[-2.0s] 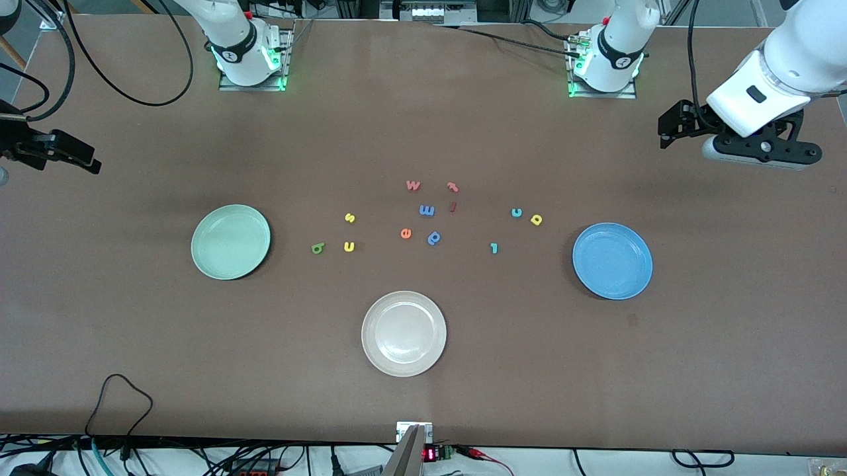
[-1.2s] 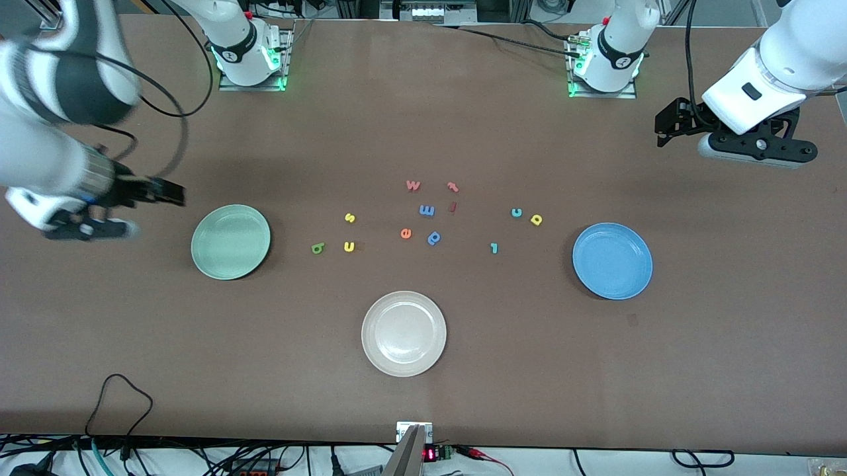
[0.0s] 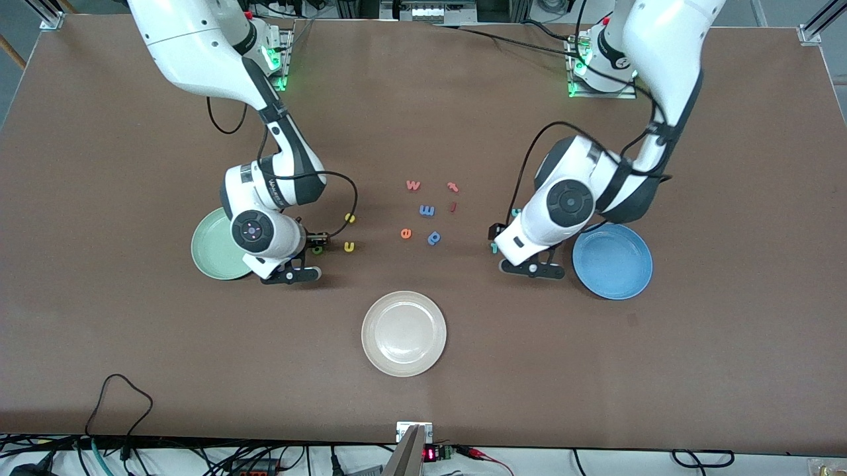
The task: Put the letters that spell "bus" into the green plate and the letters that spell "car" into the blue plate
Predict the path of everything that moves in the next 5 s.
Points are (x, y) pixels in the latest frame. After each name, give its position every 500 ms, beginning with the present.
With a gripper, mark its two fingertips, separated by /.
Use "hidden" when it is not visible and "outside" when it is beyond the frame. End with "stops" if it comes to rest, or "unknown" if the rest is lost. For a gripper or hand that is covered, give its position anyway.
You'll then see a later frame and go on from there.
green letter b: (318, 247) hidden hidden hidden hidden hidden hidden hidden hidden (241, 247) (241, 247)
teal letter r: (494, 247) hidden hidden hidden hidden hidden hidden (607, 255) stops
robot's left gripper: (499, 239)/(536, 243) (489, 252)/(511, 256) (482, 243)/(500, 246) (485, 246)/(498, 248) (494, 247)/(501, 248) (575, 253)/(582, 253) (597, 252)/(614, 255) (532, 220)/(568, 232) (518, 197)/(543, 221) (530, 203)/(546, 231) (534, 211)/(543, 235)
robot's right gripper: (294, 243)/(322, 241) (308, 239)/(330, 239) (310, 244)/(330, 243) (314, 245)/(328, 244) (315, 245)/(327, 245) (254, 245)/(268, 246) (232, 242)/(245, 243) (235, 240)/(265, 241) (299, 239)/(326, 239) (330, 239)/(353, 241) (336, 244)/(358, 248)

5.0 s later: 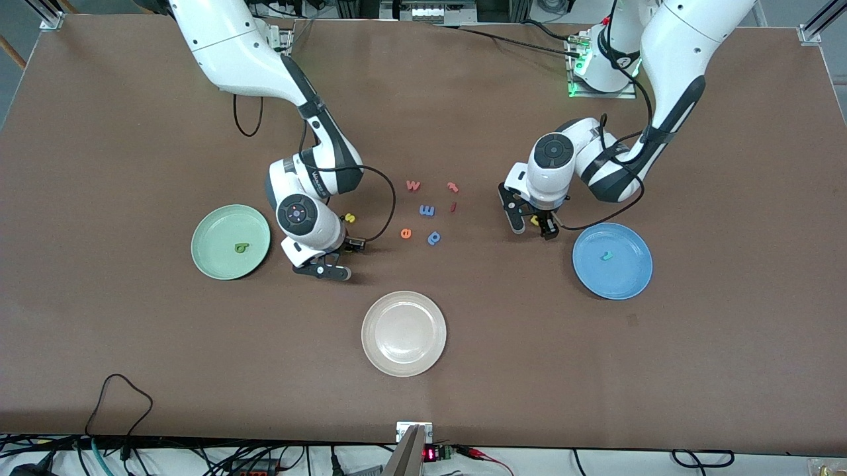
yellow letter u: hidden (349, 246) (349, 246) (343, 252) hidden hidden (245, 237) stops
yellow letter a: (536, 219) (536, 219) (536, 219) hidden hidden hidden (594, 259) stops
robot's left gripper: (534, 211)/(543, 235) (531, 215)/(538, 232) (535, 221)/(539, 231) (564, 228)/(569, 238) (596, 245)/(602, 256) (581, 237)/(598, 265) (537, 213)/(567, 232) (507, 206)/(538, 216) (506, 206)/(526, 211) (511, 210)/(526, 215) (517, 216)/(527, 218)
robot's right gripper: (336, 244)/(358, 248) (344, 243)/(359, 245) (346, 244)/(355, 246) (345, 247)/(354, 248) (269, 250)/(279, 251) (240, 240)/(250, 241) (238, 228)/(251, 229) (263, 227)/(297, 230) (321, 216)/(350, 219) (336, 218)/(358, 222) (340, 215)/(361, 220)

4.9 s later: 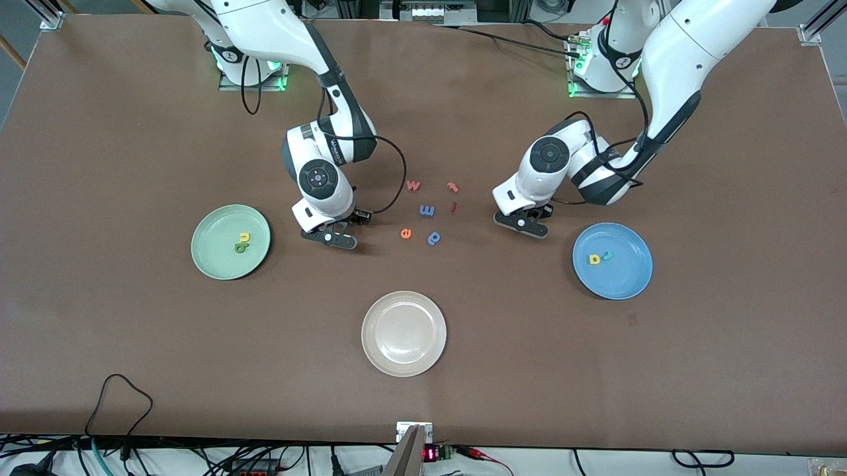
robot's left gripper: (514, 214)/(523, 217) (554, 223)/(564, 226) (605, 241)/(615, 245) (594, 233)/(624, 246) (608, 221)/(651, 236) (660, 210)/(712, 221) (663, 193)/(715, 196) (687, 188)/(741, 189) (691, 175)/(744, 179) stops
robot's right gripper: (340, 215)/(361, 220) (344, 216)/(360, 220) (349, 217)/(360, 220) (342, 225)/(351, 228) (235, 241)/(246, 242) (205, 237)/(216, 238) (206, 240)/(234, 243) (146, 222)/(186, 225) (84, 207)/(132, 207) (8, 180)/(61, 184) (29, 183)/(80, 187)

